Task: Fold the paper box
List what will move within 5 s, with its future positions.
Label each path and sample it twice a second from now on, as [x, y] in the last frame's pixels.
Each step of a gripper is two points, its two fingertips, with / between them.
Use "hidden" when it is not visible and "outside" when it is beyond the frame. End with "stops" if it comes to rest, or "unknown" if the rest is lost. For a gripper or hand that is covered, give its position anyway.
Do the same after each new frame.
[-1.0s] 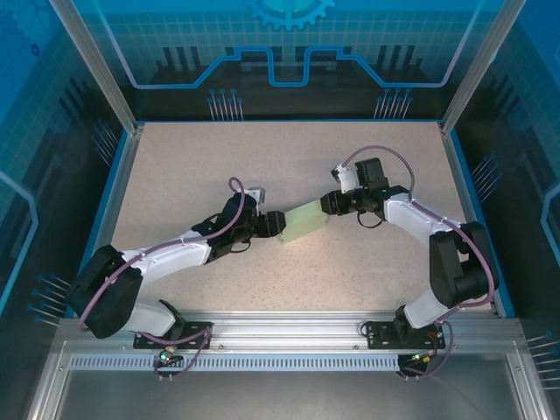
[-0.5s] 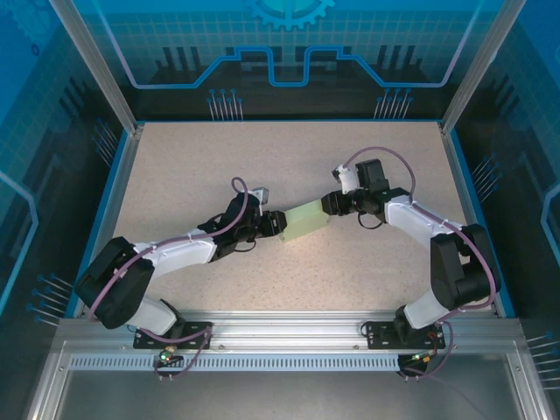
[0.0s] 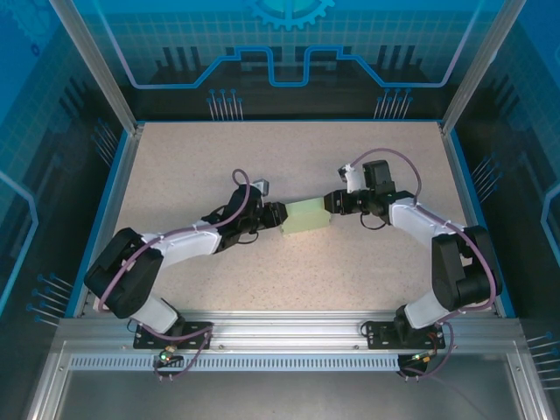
light green paper box: [305, 216] [302, 194] [300, 184] [301, 193] [301, 203] stops
robot's left gripper: [277, 213]/[285, 211] [272, 190]/[281, 189] [270, 185]/[280, 183] [274, 200]/[285, 199] [275, 213]/[288, 211] [267, 207]/[286, 207] [231, 194]/[261, 195] [194, 193]/[227, 191] [187, 190]/[219, 190] [181, 191]/[213, 191] [180, 195]/[210, 195]
robot's right gripper: [322, 202]/[330, 202] [316, 179]/[322, 179] [314, 174]/[321, 174] [318, 199]/[325, 199] [318, 212]/[328, 212] [329, 204]/[343, 202] [353, 186]/[383, 180] [365, 199]/[399, 194] [367, 210]/[399, 204] [363, 206]/[393, 200] [364, 196]/[395, 192]

